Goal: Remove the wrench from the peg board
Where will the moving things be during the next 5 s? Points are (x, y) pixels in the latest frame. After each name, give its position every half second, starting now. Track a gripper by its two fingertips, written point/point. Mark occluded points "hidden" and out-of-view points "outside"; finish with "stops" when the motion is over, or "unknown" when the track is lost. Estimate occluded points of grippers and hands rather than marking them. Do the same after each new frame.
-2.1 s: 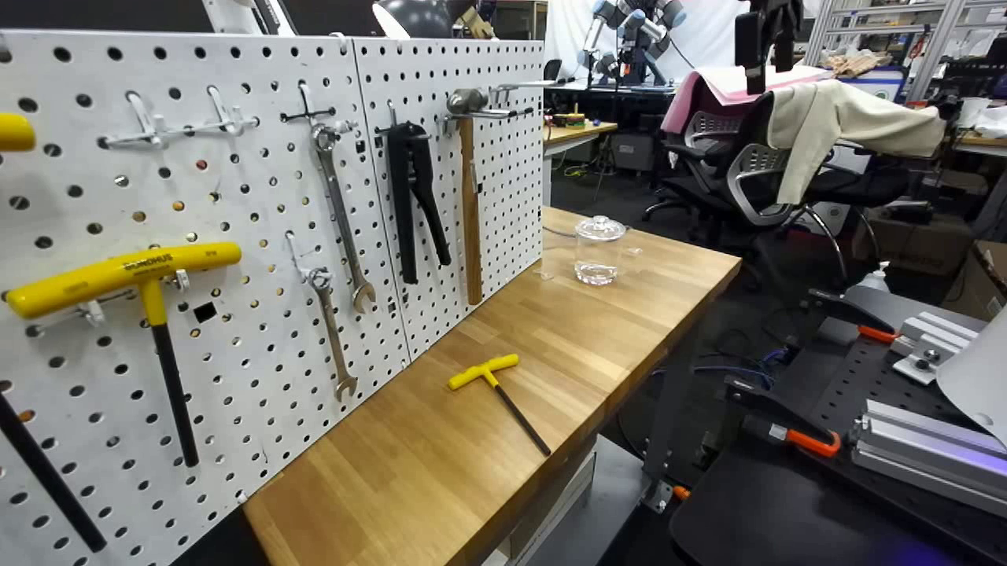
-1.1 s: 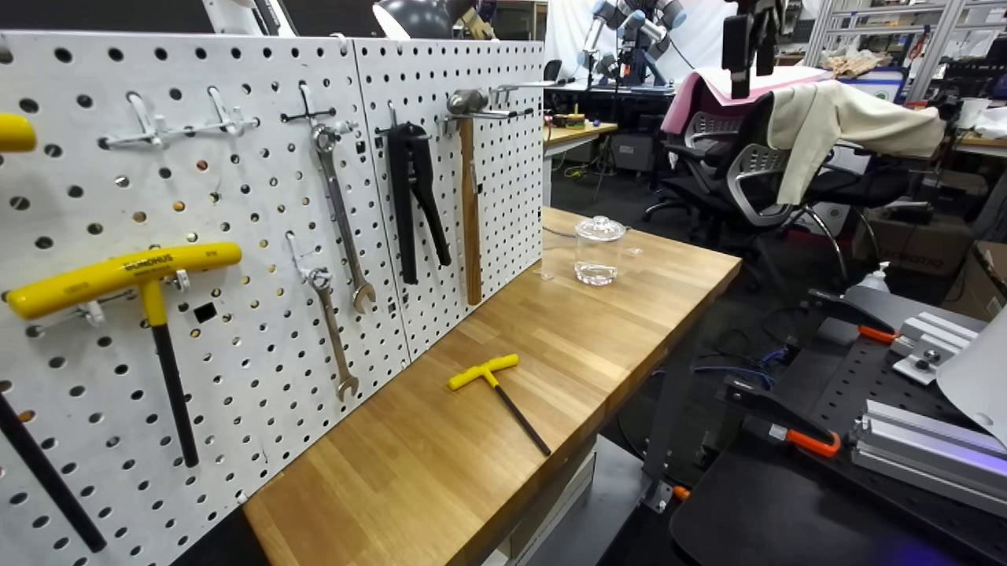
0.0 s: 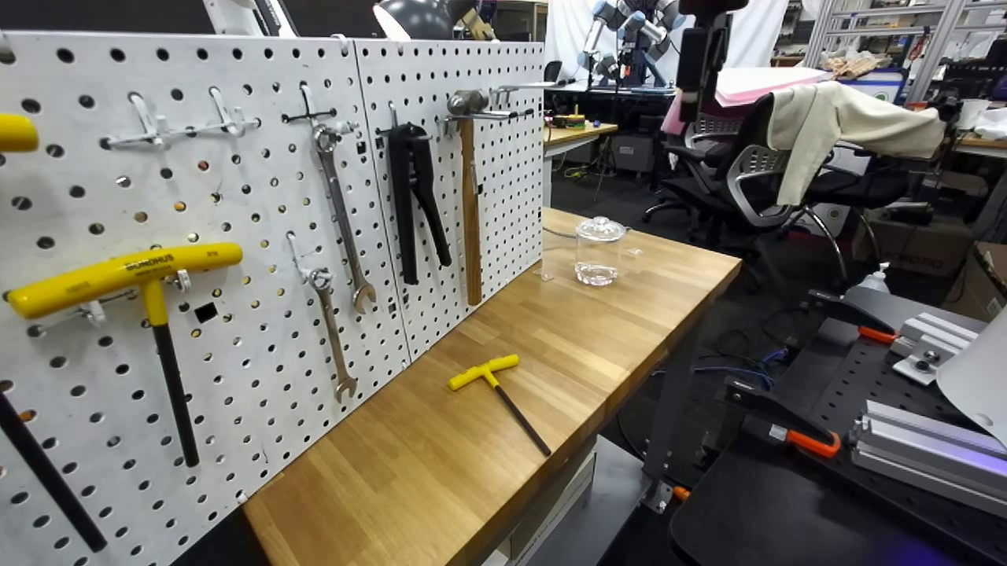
gripper: (703, 100)/(689, 118) (647, 93)/(637, 110) (640, 90)/(628, 105) (604, 85)/(590, 92) (597, 75)/(585, 79) (589, 86)/(578, 91) (576, 125)/(563, 131) (557, 148)/(543, 153) (552, 150)/(538, 156) (495, 200)/(471, 223) (457, 202)/(425, 228)

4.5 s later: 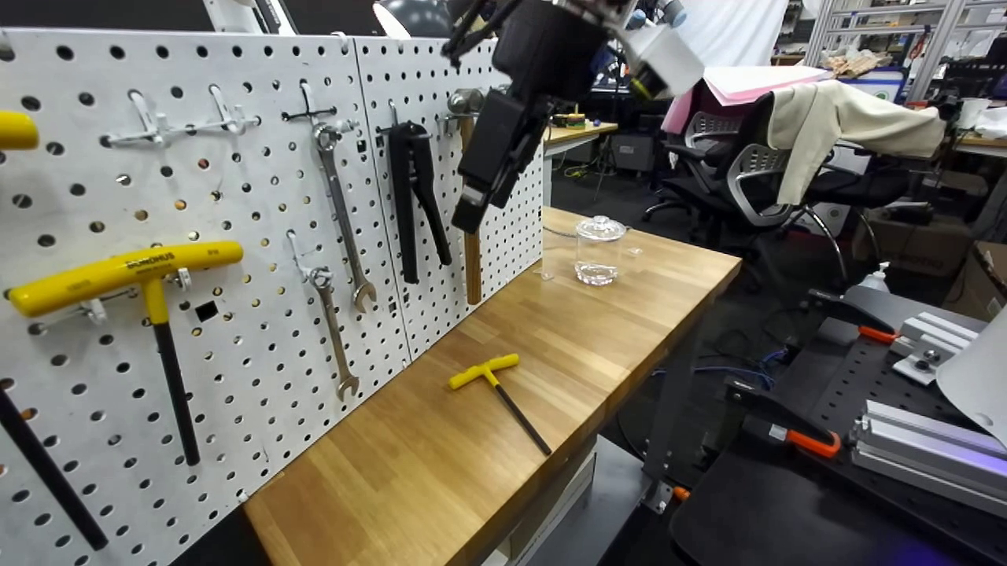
gripper: (491, 202)/(465, 226) (457, 202)/(425, 228) (458, 203)/(426, 230) (420, 208)/(376, 232) (394, 218)/(343, 240) (379, 218)/(324, 239) (367, 230)/(317, 251) (357, 237)/(336, 245) (341, 245)/(331, 249) (334, 245)/(327, 249) (340, 235)/(334, 238)

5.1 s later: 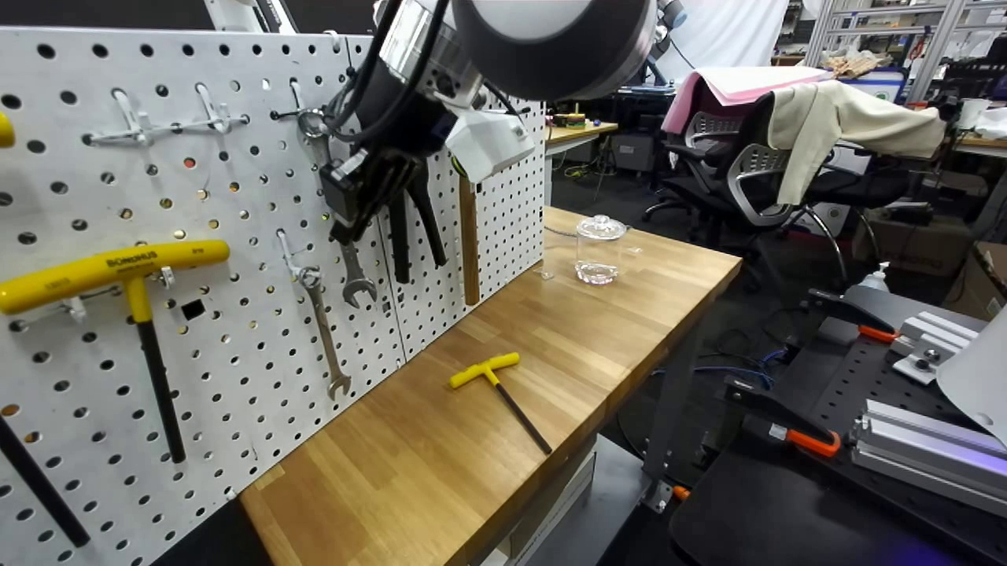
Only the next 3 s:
large silver combination wrench: (337, 211) (314, 313) (292, 415) (277, 483) stops
gripper: (347, 235)/(341, 238) (357, 239)/(352, 242) (338, 257)/(332, 261) (371, 240)/(367, 243) (390, 222)/(374, 232) stops

